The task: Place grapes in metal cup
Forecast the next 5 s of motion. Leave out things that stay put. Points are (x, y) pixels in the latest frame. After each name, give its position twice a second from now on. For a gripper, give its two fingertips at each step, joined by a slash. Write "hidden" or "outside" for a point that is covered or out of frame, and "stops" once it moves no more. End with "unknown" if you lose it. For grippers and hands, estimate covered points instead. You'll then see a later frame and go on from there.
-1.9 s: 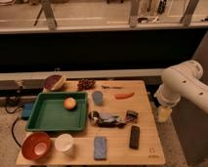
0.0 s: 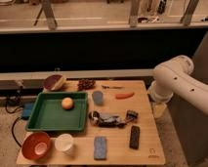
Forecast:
robot's right gripper: (155, 116)/(147, 93) (152, 112)/(142, 89) (148, 107)/(137, 85) (142, 103)/(130, 82) (133, 98)/(122, 78) (127, 96)/(117, 75) (119, 93)/(109, 73) (113, 91)/(104, 71) (109, 88)/(101, 69) (105, 86)/(97, 67) (102, 84)/(95, 65)

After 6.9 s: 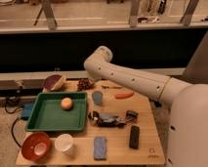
robot's right gripper: (91, 83)/(88, 79) (90, 95)/(81, 82) (91, 93)/(83, 77) (93, 90)/(85, 74) (94, 87)/(88, 71) (94, 87)/(88, 71) (91, 88)/(85, 72) (88, 93)/(81, 78) (83, 90)/(80, 85) (82, 87)/(82, 86) (83, 83)/(82, 82)

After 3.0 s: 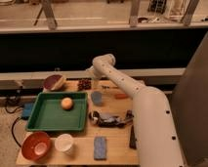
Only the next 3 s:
robot's right gripper: (91, 88)/(85, 72) (88, 93)/(81, 78) (83, 90)/(80, 85) (82, 87)/(82, 86) (83, 83)/(82, 82) (85, 80)/(84, 80) (87, 82)/(84, 77)

